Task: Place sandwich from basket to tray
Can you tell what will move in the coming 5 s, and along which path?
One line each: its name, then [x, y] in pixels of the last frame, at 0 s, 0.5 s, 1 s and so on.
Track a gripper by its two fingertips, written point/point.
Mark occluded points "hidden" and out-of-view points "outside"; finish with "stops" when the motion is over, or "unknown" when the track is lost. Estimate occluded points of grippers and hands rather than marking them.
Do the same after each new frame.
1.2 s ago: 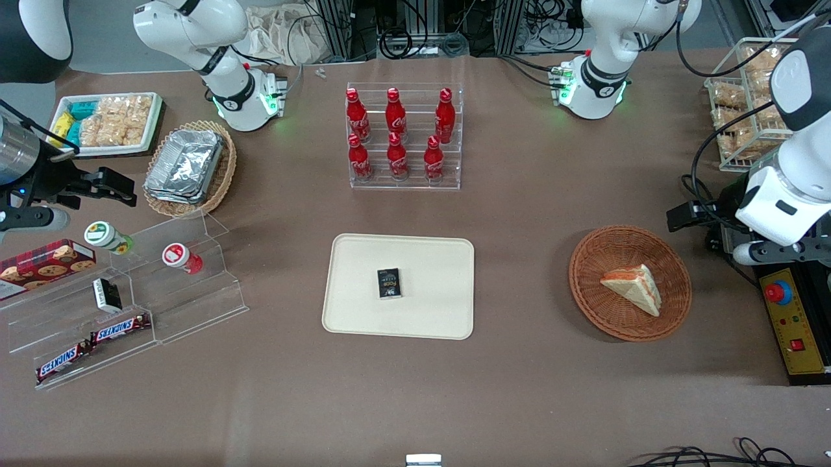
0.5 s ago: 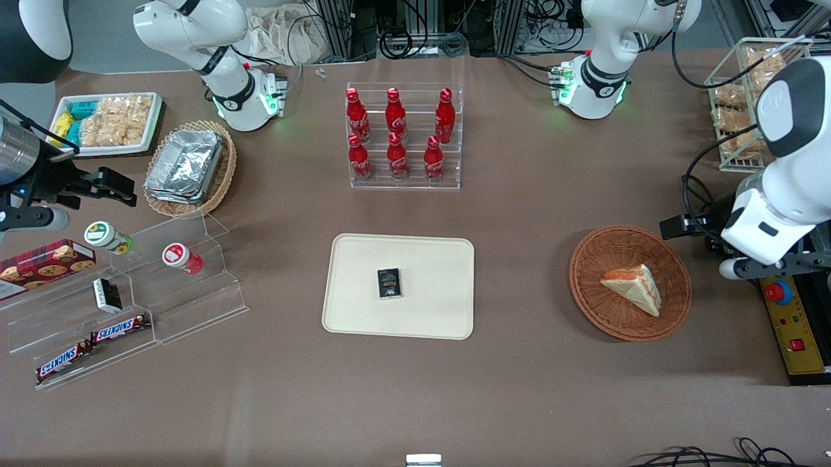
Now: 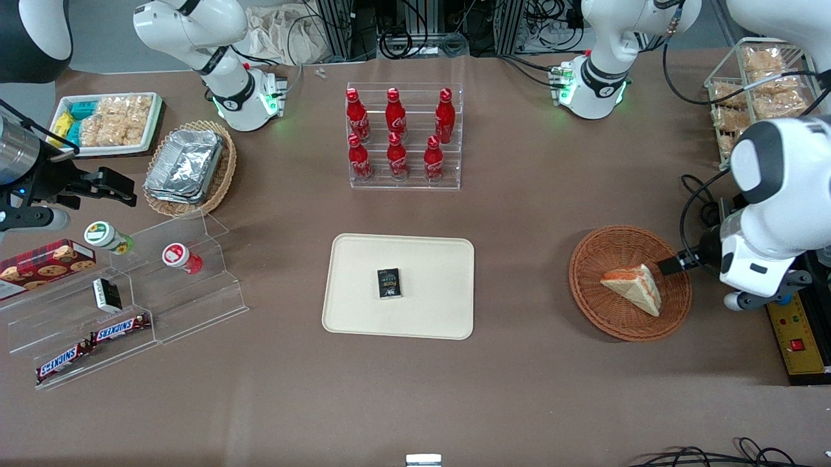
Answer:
gripper: [664, 276]/[702, 259] [644, 292]/[667, 264] [636, 300]/[656, 271] [634, 298]/[653, 270] [627, 306]/[644, 278] [629, 295]/[636, 284] [635, 275]/[642, 269] [508, 281]/[516, 278] [455, 289]/[462, 287] [441, 284]/[448, 284] [438, 283]/[467, 281]

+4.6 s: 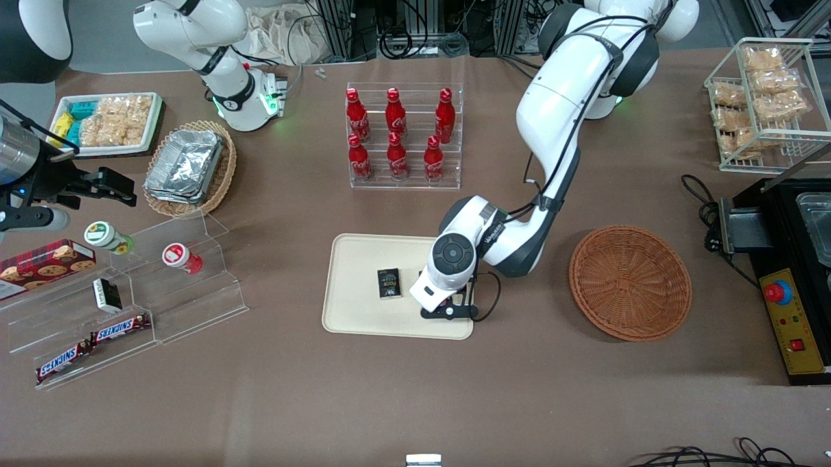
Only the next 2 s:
gripper: [441, 286]/[450, 286] [448, 274]/[487, 269] [534, 254]/[579, 240] [638, 215]/[687, 206] unknown

